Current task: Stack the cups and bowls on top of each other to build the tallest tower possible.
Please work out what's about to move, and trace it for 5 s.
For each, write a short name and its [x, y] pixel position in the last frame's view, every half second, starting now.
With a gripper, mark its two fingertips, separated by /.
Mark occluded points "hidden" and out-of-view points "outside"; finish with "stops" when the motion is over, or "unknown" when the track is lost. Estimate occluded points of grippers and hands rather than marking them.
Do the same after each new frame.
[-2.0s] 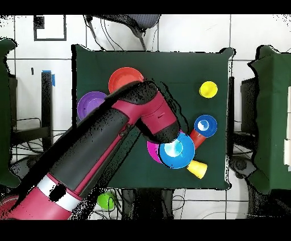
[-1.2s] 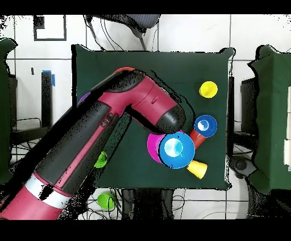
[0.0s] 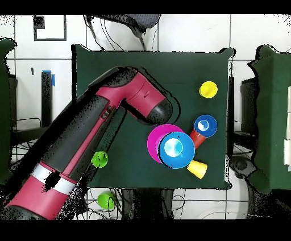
gripper: [134, 92]/[134, 82] [130, 85]/[131, 76] [132, 81]/[134, 72] [133, 84]/[135, 75] [132, 90]/[133, 82] [132, 93]/[133, 85] [130, 88]/[132, 80] [129, 86]/[130, 78] [127, 93]/[127, 84] [129, 97]/[129, 89] [134, 103]/[133, 95]

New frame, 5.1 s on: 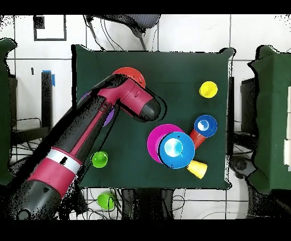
gripper: [134, 103]/[133, 95] [137, 109]/[136, 101] [137, 109]/[136, 101] [135, 107]/[134, 98] [134, 106]/[133, 98] [132, 104]/[131, 102] [130, 103]/[130, 103] [130, 103]/[130, 103] [133, 109]/[131, 101] [136, 112]/[134, 104] [137, 113]/[136, 105]

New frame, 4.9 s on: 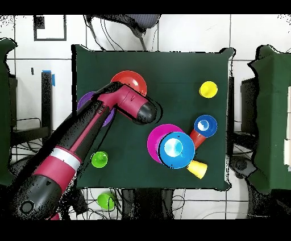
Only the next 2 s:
gripper: [137, 113]/[136, 105] [138, 113]/[137, 105] [135, 107]/[135, 107] [132, 106]/[132, 106] [131, 115]/[131, 115]

